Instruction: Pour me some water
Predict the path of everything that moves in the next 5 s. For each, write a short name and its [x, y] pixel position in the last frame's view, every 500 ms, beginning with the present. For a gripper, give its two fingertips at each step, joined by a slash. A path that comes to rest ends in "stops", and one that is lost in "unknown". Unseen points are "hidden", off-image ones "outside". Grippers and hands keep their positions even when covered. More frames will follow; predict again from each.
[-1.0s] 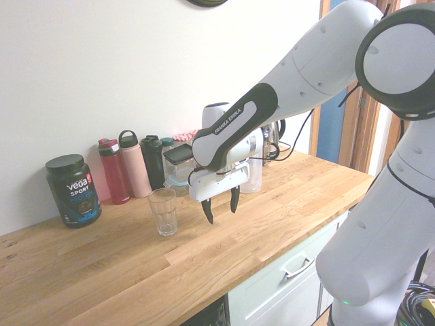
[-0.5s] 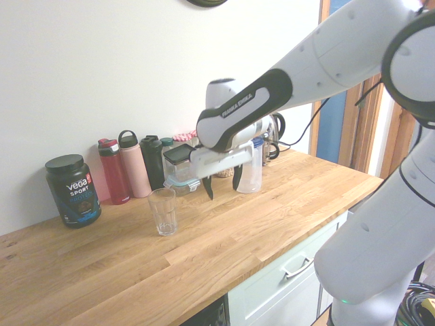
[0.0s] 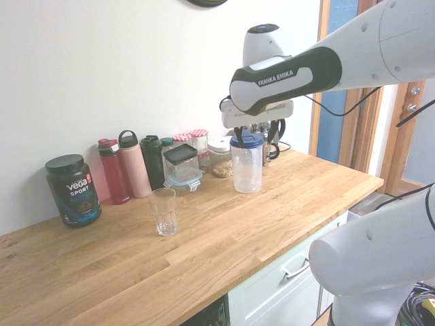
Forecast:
clear pitcher with blue lid: [247, 163] [247, 163] [247, 163] [246, 161] [244, 159] [241, 157] [226, 164] [210, 171] [200, 177] [208, 172] [202, 168]
robot gripper: [242, 147]/[268, 144] [240, 159]/[264, 156] [243, 165]/[265, 162] [243, 162]/[261, 159] [244, 160]/[257, 157] [243, 158]/[252, 154] [232, 160]/[239, 156] [221, 163]/[225, 159] [213, 164]/[215, 160] [220, 155]/[220, 152] [207, 153]/[209, 150]

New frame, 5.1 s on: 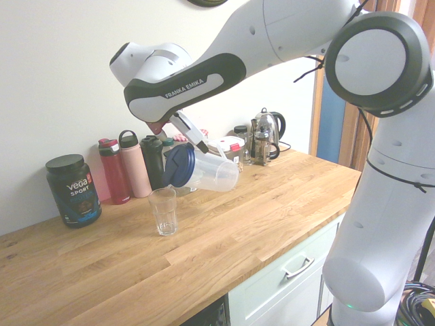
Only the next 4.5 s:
clear pitcher with blue lid: [201, 168] [195, 167] [193, 168] [194, 161] [209, 152] [230, 151] [247, 151] [253, 153] [253, 160] [252, 162]
robot gripper: [205, 153]/[207, 149] [198, 152]/[200, 149] [196, 153]/[198, 149] [200, 147]/[202, 143] [218, 140]/[222, 136] [241, 142]/[247, 138] [256, 149]/[262, 146] [261, 153]/[266, 150] [260, 160]/[265, 156] [259, 162]/[263, 159]

